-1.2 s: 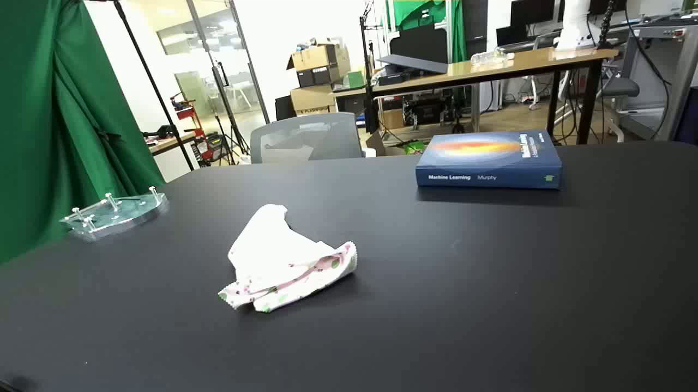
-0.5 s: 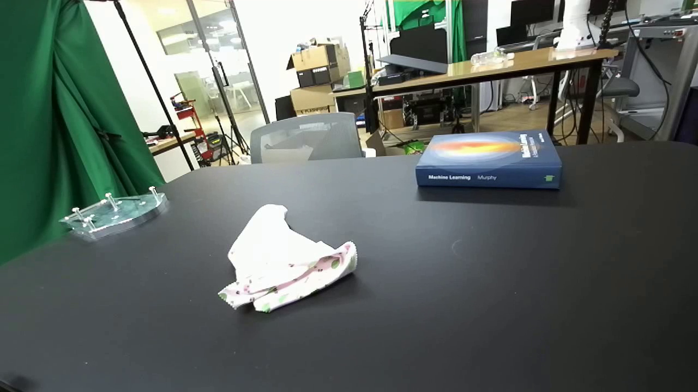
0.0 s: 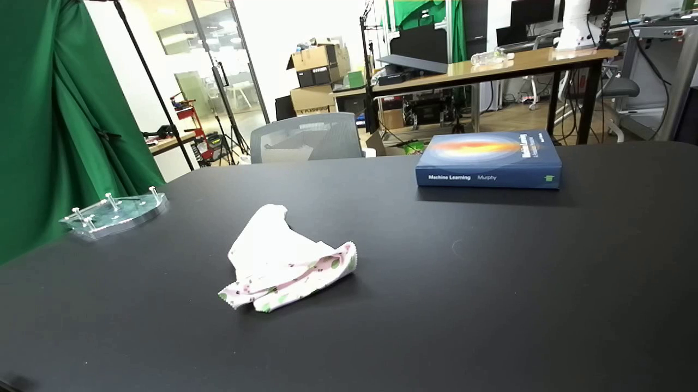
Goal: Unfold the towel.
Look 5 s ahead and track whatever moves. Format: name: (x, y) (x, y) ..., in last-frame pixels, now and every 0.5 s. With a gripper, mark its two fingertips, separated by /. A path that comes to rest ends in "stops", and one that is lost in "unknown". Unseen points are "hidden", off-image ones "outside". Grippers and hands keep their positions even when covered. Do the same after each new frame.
white leaf-patterned towel: (284, 265) (284, 265) (284, 265) (284, 265) (284, 265) (284, 265) (284, 265) (287, 261) (299, 245) (389, 239) (407, 247)
black two-finger gripper: outside (220, 76)/(296, 51) (229, 178)/(288, 183) (232, 207)/(287, 219) (237, 240)/(286, 258) (236, 272)/(268, 291) (246, 283)/(256, 290) (253, 246)/(260, 251) (315, 167)/(322, 170) (425, 154)/(431, 157) (434, 184)/(460, 202)

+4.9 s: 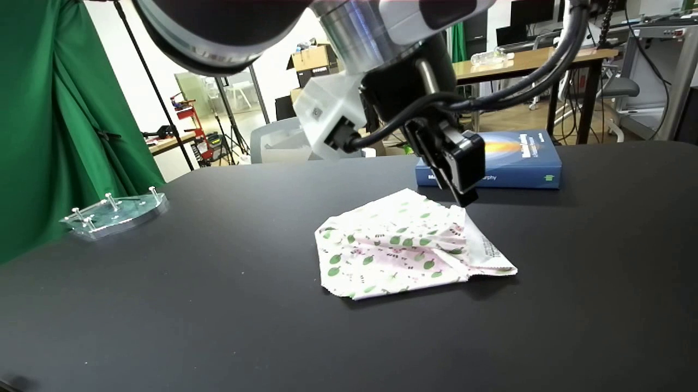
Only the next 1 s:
black two-finger gripper: (443, 187)/(467, 204) (379, 168)/(417, 190) (312, 173)/(351, 188)

